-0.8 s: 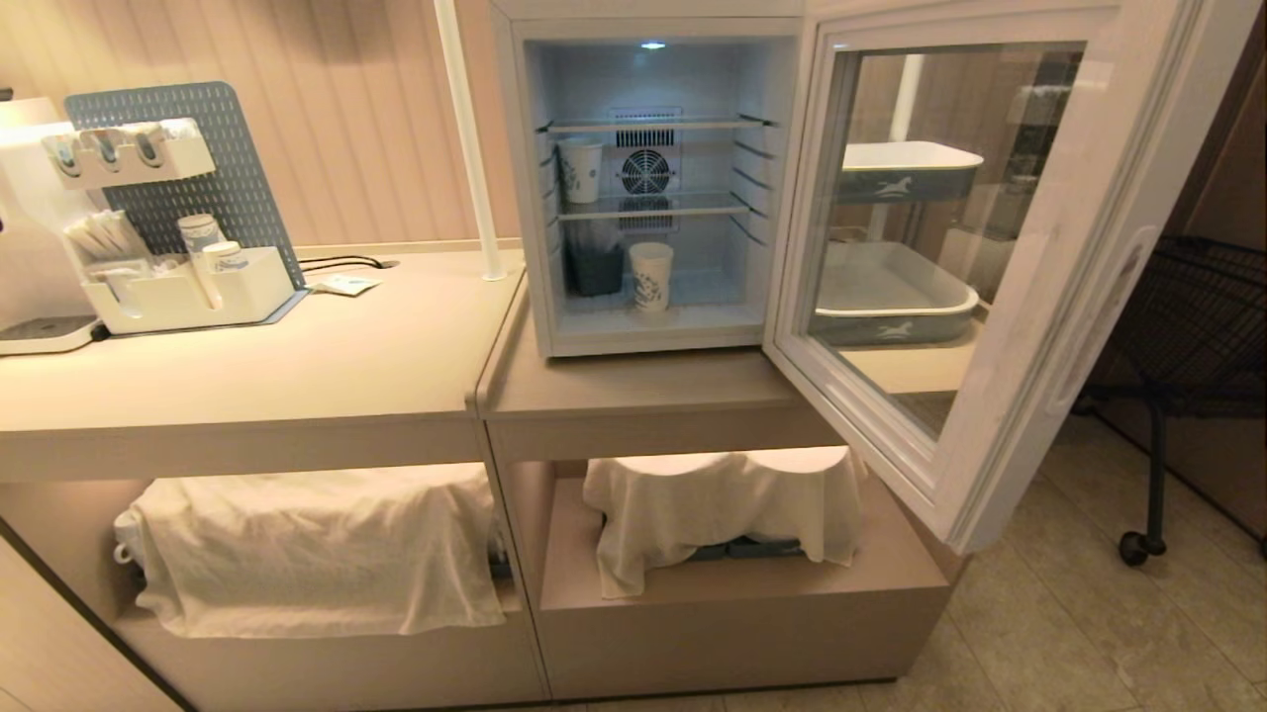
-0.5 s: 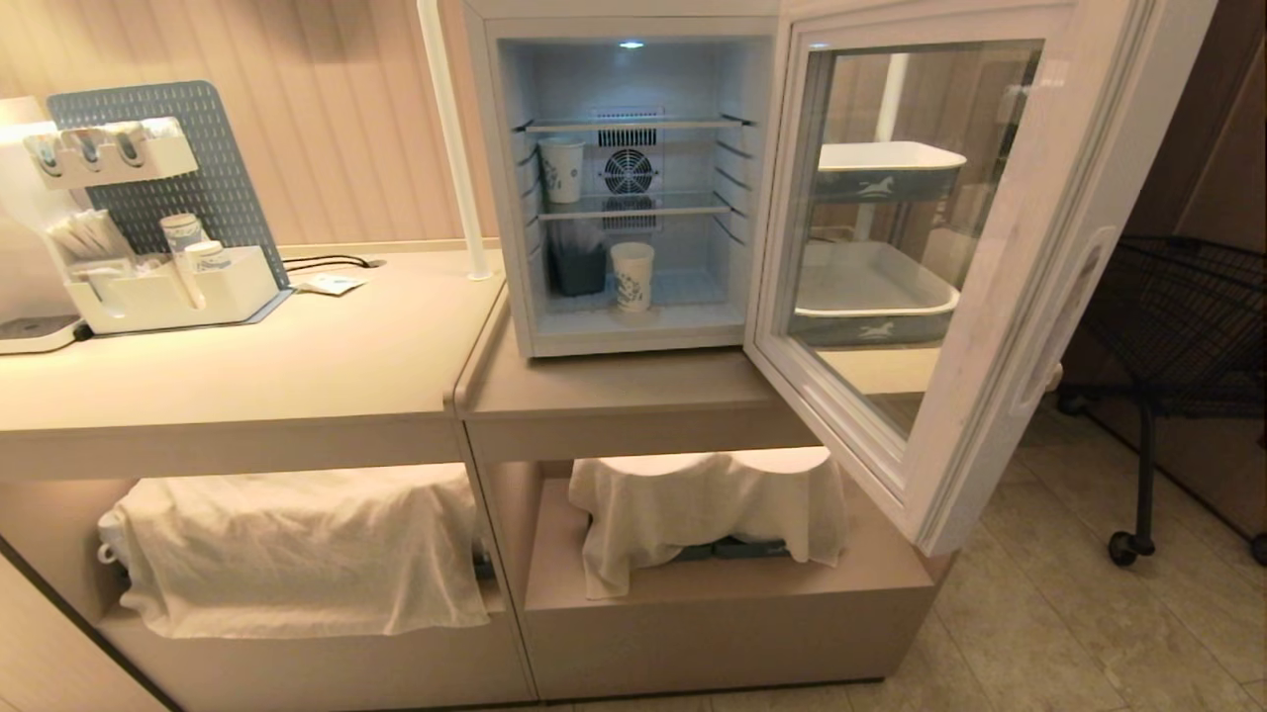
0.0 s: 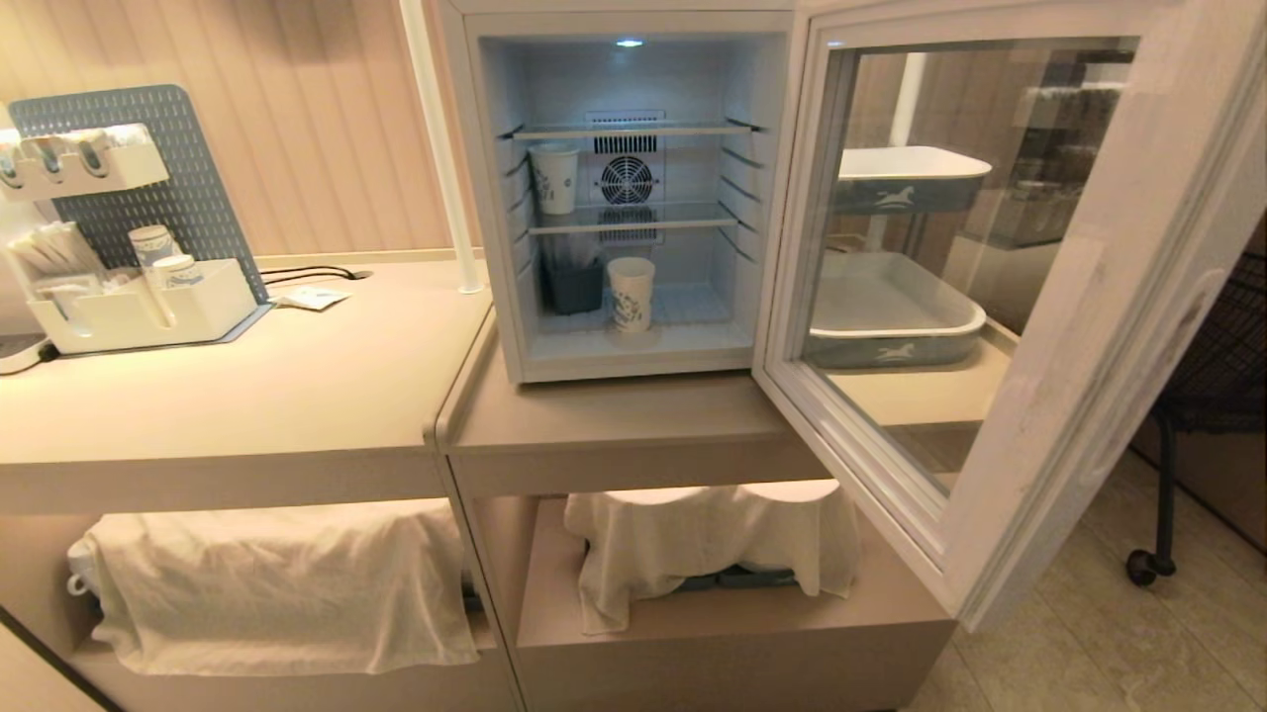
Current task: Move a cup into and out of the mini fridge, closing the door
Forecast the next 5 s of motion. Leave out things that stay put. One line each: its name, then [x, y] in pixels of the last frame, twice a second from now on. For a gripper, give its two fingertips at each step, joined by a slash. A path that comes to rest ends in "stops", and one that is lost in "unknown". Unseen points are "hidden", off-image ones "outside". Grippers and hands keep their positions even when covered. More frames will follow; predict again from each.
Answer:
mini fridge door with glass window: [978, 241] [995, 245] [994, 245] [994, 245] [993, 245] [924, 253] [746, 250] [640, 213] [634, 193] stops
robot's right gripper: outside outside outside outside [1157, 247]/[1161, 247] [978, 246]/[981, 247] [802, 227]/[804, 229] [841, 233]/[844, 234] [820, 223]/[822, 224] [864, 255]/[866, 255] [1129, 384]/[1132, 383]

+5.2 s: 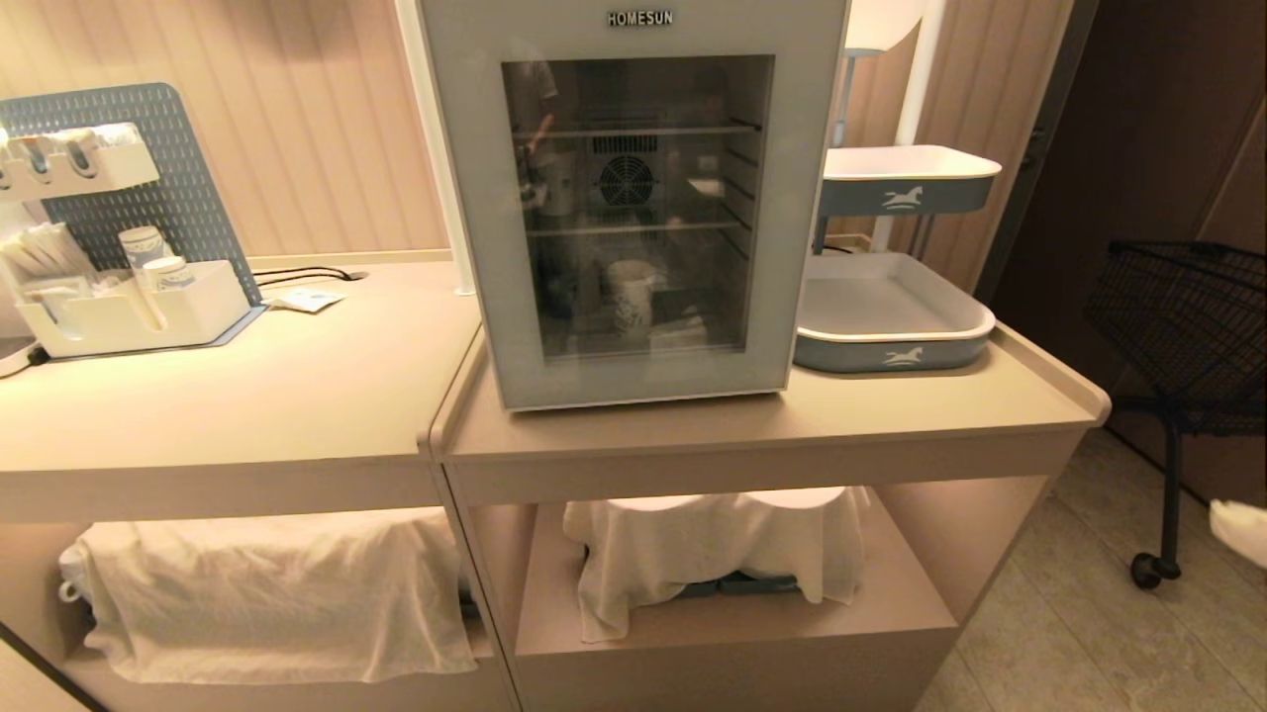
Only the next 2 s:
robot's right gripper: [1218, 522]/[1222, 521] outside stops

